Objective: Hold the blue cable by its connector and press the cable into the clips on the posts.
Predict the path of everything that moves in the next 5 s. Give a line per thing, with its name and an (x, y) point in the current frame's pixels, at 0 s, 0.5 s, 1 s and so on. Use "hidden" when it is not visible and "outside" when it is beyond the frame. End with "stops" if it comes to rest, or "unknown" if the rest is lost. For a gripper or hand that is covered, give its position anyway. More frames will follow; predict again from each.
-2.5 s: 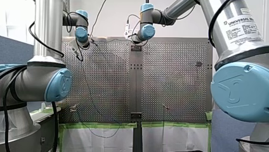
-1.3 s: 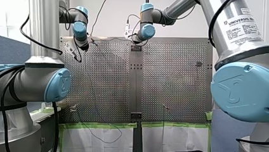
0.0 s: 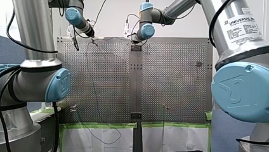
robot's left gripper: (92, 33) (92, 37) (92, 38) (92, 39) (90, 39) (91, 37) (98, 35) (101, 38) (104, 42) stops

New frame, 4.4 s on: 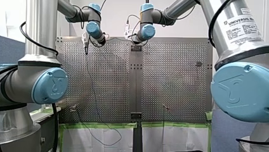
blue cable: (101, 92) (101, 92) (101, 92) (101, 91) (102, 91) (103, 90) (105, 90) (107, 90) (110, 89) (112, 89) (114, 89)
robot's left gripper: (104, 41) (103, 41) (101, 41) (106, 48) (111, 60) (111, 66) (115, 77) (120, 84) (127, 87) (134, 90) (142, 93)
robot's right gripper: (134, 40) (134, 40) (134, 41) (135, 48) (139, 55) (143, 71) (148, 88) (155, 103) (163, 108) (167, 106) (173, 110)

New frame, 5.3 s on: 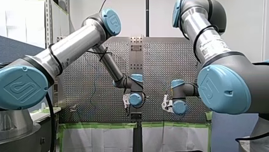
blue cable: (115, 89) (117, 90) (118, 92) (119, 92) (120, 91) (121, 90) (122, 90) (124, 90) (125, 89) stops
robot's left gripper: (143, 96) (142, 108) (142, 121) (142, 121) (147, 117) (151, 115) (154, 116) (156, 114) (158, 112) (159, 110) (157, 108)
robot's right gripper: (178, 108) (185, 110) (184, 113) (183, 114) (183, 114) (183, 111) (181, 110) (186, 114) (194, 113) (194, 112) (196, 111)

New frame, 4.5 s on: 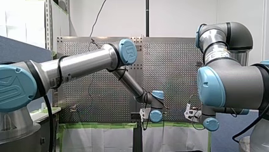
robot's left gripper: (159, 110) (157, 108) (155, 106) (153, 114) (153, 110) (149, 109) (153, 110) (160, 106) (164, 114) (166, 111) (168, 110)
robot's right gripper: (194, 112) (196, 111) (198, 110) (198, 109) (198, 106) (201, 104) (198, 104) (196, 105) (194, 105) stops

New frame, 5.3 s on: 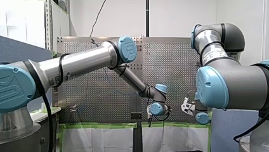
robot's left gripper: (169, 110) (168, 111) (172, 108) (172, 98) (165, 95) (161, 91) (155, 83) (149, 76) (145, 68) (140, 61) (134, 55)
robot's right gripper: (193, 106) (193, 106) (192, 106) (192, 105) (190, 104) (189, 104) (188, 104) (187, 104) (190, 103) (191, 95) (189, 86)

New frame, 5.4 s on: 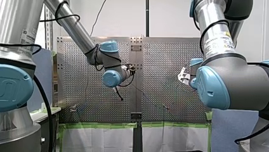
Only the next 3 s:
robot's left gripper: (132, 68) (128, 85) stops

